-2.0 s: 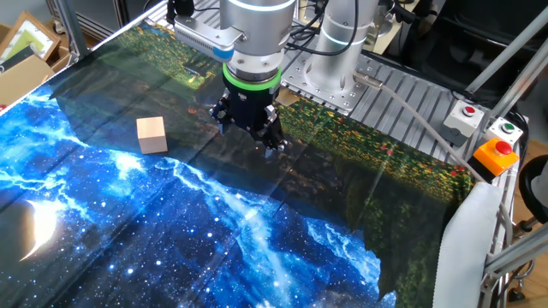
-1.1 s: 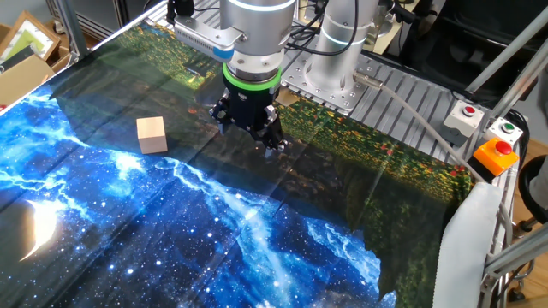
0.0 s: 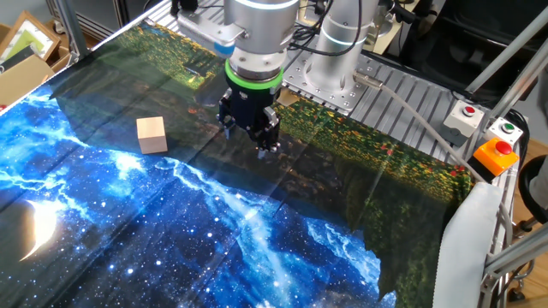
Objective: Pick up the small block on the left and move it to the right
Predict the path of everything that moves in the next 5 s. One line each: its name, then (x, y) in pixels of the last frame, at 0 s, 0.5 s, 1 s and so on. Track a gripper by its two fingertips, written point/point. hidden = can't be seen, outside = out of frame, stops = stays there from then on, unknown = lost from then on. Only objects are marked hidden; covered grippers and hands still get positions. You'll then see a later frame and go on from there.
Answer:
gripper: (252, 160)/(237, 147) (244, 154)/(244, 154) (244, 154)/(244, 154) (244, 154)/(244, 154) (244, 154)/(244, 154) (244, 155)/(244, 155) (244, 154)/(244, 154) (211, 137)/(211, 137) (160, 127)/(160, 127) (156, 131)/(156, 131) (156, 132)/(156, 132)

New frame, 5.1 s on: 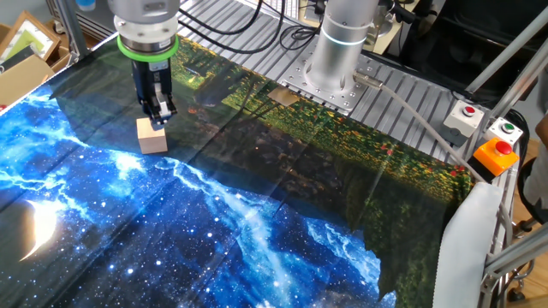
gripper: (156, 132)/(156, 132) (155, 132)/(155, 132) (156, 132)/(156, 132) (156, 133)/(156, 133) (156, 132)/(156, 132) (156, 131)/(156, 131) (155, 130)/(155, 130) (144, 124)/(144, 124) (123, 114)/(123, 114) (131, 109)/(131, 109) (132, 111)/(132, 111)

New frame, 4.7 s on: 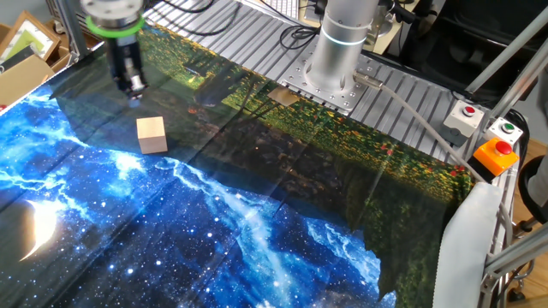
gripper: (132, 109)/(132, 109) (131, 111)/(131, 111) (128, 114)/(128, 114) (131, 114)/(131, 114) (133, 118)/(131, 112) (135, 128)/(129, 105) (138, 141)/(130, 111) stops

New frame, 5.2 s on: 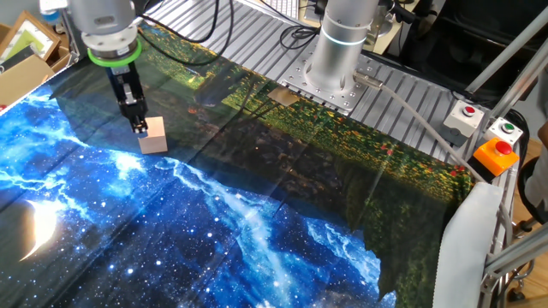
gripper: (139, 141)/(131, 111) (139, 143)/(134, 112) (144, 147)/(138, 117) (145, 145)/(140, 115) (148, 149)/(144, 119) (147, 152)/(144, 123) (148, 154)/(144, 125) (148, 156)/(144, 127) (147, 154)/(143, 130) (146, 152)/(143, 136) (146, 151)/(142, 135)

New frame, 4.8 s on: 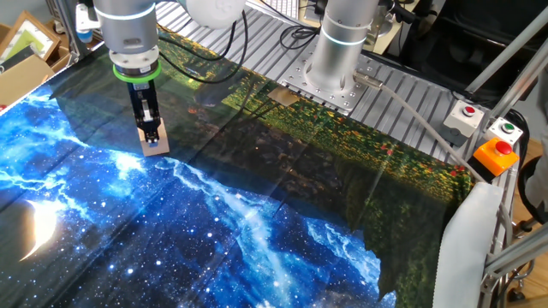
small wooden block: (153, 137) (152, 131) (151, 123) (150, 115) (149, 108) (149, 104) (151, 105) (151, 105) (152, 107) (162, 112) (182, 128)
gripper: (146, 152)/(143, 136) (146, 144)/(141, 127) (150, 135)/(144, 118) (146, 126)/(139, 109) (150, 114)/(142, 96) (154, 114)/(145, 96) (151, 118)/(143, 100) (153, 118)/(142, 101) (156, 116)/(139, 102) (171, 124)/(154, 110) (193, 140)/(176, 125)

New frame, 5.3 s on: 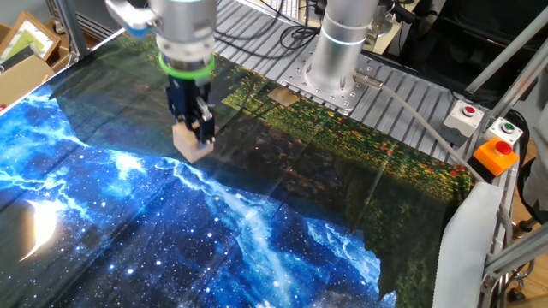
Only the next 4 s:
small wooden block: (193, 141) (204, 149) (209, 151) (205, 159) (194, 178) stops
gripper: (199, 155)/(182, 139) (214, 164)/(199, 146) (212, 165)/(200, 146) (212, 166)/(200, 144) (213, 168)/(198, 136) (211, 166)/(200, 141) (211, 166)/(200, 142) stops

